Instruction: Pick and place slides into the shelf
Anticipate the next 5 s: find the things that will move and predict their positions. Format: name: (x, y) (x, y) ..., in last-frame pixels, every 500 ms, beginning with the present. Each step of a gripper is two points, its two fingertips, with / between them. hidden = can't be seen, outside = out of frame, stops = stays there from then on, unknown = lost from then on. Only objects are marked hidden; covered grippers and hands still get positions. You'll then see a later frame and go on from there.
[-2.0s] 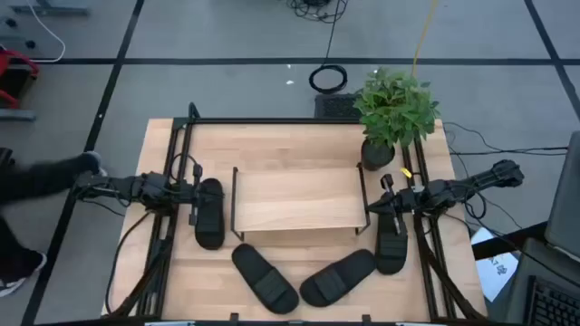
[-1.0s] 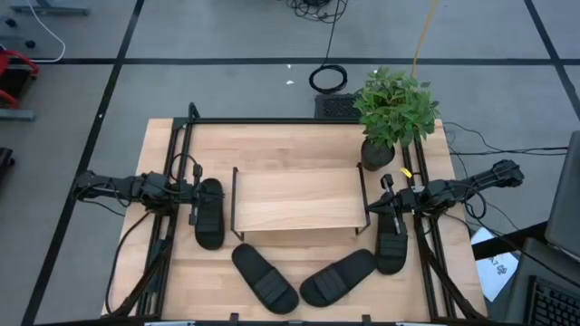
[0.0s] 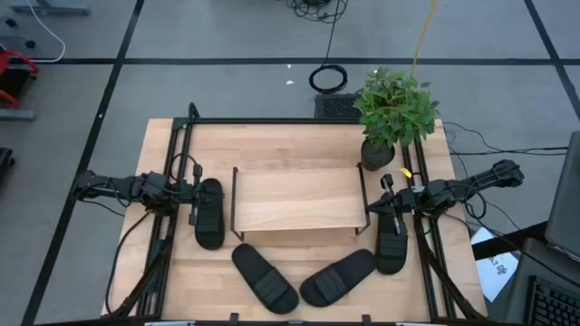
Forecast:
robot's left gripper: (225, 195)/(225, 197) (225, 195)/(225, 197) (225, 195)/(225, 197) (225, 195)/(225, 197) (224, 193)/(224, 195) (216, 182)/(216, 184) (215, 182)/(215, 184) (222, 185)/(222, 187) stops
robot's right gripper: (364, 211)/(364, 211) (364, 211)/(364, 211) (365, 210)/(365, 210) (371, 208)/(371, 207) (375, 218)/(375, 218) (373, 215)/(373, 214) (366, 217)/(366, 217) (344, 253)/(344, 252) (318, 284)/(318, 278) (290, 273)/(291, 261) (298, 283)/(301, 267)

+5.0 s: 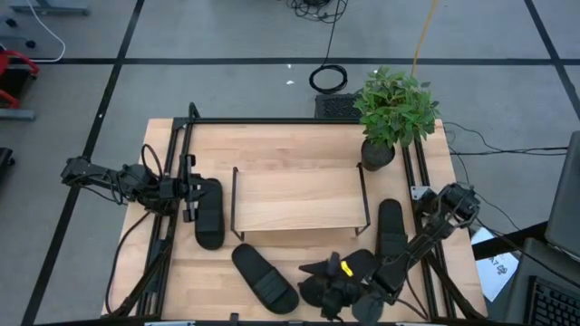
robot's left gripper: (220, 185)/(220, 187) (229, 210)/(228, 212) (266, 224)/(266, 226) (292, 247)/(291, 249) (302, 263)/(301, 266) (315, 273)/(309, 290) (324, 275)/(318, 292) (324, 275)/(317, 290) (329, 271)/(323, 285) (333, 264)/(325, 278) (327, 278)/(327, 278)
robot's right gripper: (298, 283)/(301, 267) (322, 273)/(322, 270) (338, 246)/(339, 246) (350, 232)/(350, 232) stops

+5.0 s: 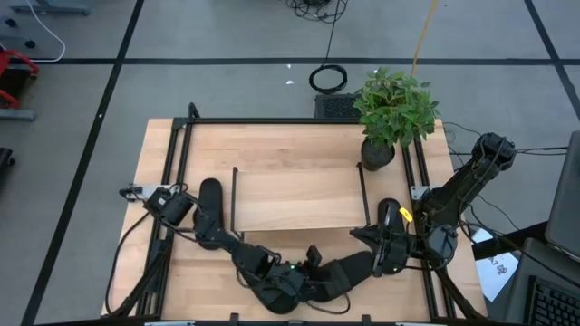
black slide sandal: (339, 277) (337, 288) (324, 260) (327, 224) (330, 194) (331, 193) (330, 193) (329, 197) (340, 224) (343, 191) (287, 168)
robot's left gripper: (327, 278)/(327, 278) (321, 283)/(321, 283) (307, 260)/(307, 260) (311, 218)/(311, 218) (315, 203)/(315, 203) (319, 202)/(319, 202) (319, 203)/(319, 203) (318, 206)/(318, 206) (324, 211)/(324, 211) (323, 177)/(323, 178) (269, 161)/(269, 161)
robot's right gripper: (350, 233)/(350, 233) (351, 234)/(351, 234) (363, 234)/(363, 234) (369, 235)/(369, 235) stops

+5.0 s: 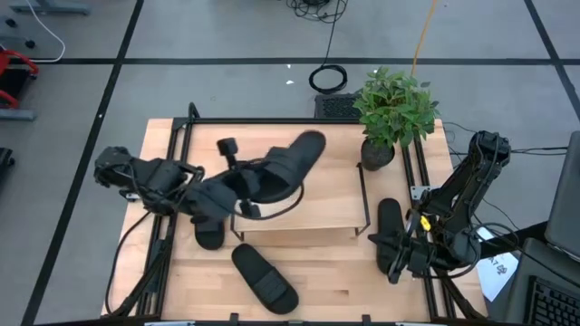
black slide sandal: (287, 168) (300, 191) (309, 182) (316, 191) stops
robot's left gripper: (269, 161)/(269, 161) (286, 183)/(286, 183) (300, 185)/(300, 185) (307, 196)/(307, 196) (304, 196)/(304, 196) (308, 200)/(308, 200) (313, 203)/(313, 204) (312, 202)/(314, 212) (319, 228)/(315, 239) (299, 290)/(299, 290) (287, 234)/(287, 234)

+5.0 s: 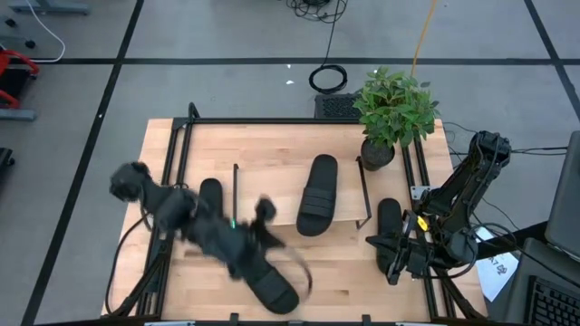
robot's left gripper: (287, 234)/(287, 234) (253, 177)/(253, 177) (235, 189)/(235, 189) (239, 194)/(239, 194) (236, 179)/(236, 179) stops
robot's right gripper: (366, 240)/(366, 240) (366, 239)/(366, 239) (363, 226)/(363, 226) (361, 223)/(361, 223) (353, 204)/(353, 204) (325, 250)/(325, 250) (295, 259)/(295, 259) (305, 214)/(305, 214) (308, 223)/(309, 220) (306, 223)/(315, 209) (306, 229)/(314, 216)

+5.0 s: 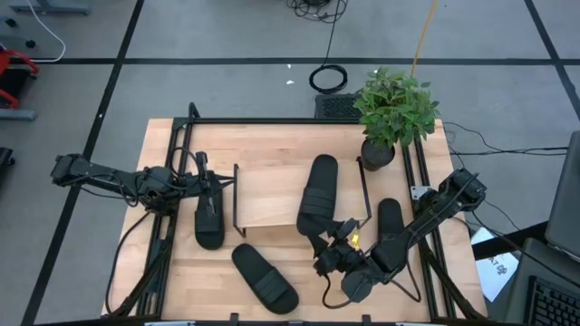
robot's left gripper: (237, 177)/(237, 179) (237, 178)/(237, 179) (237, 178)/(237, 179) (237, 178)/(237, 179) (237, 178)/(237, 179) (237, 178)/(237, 179) (237, 178)/(237, 179) (250, 188)/(250, 189) (253, 182)/(253, 183) stops
robot's right gripper: (306, 229)/(314, 216) (308, 230)/(317, 217) (309, 229)/(316, 216) (309, 216)/(316, 204) (310, 213)/(311, 211) (311, 218)/(311, 218) (343, 234)/(343, 233) (362, 217)/(364, 208) (380, 196)/(382, 192) (385, 196)/(385, 196) (371, 199)/(371, 199)

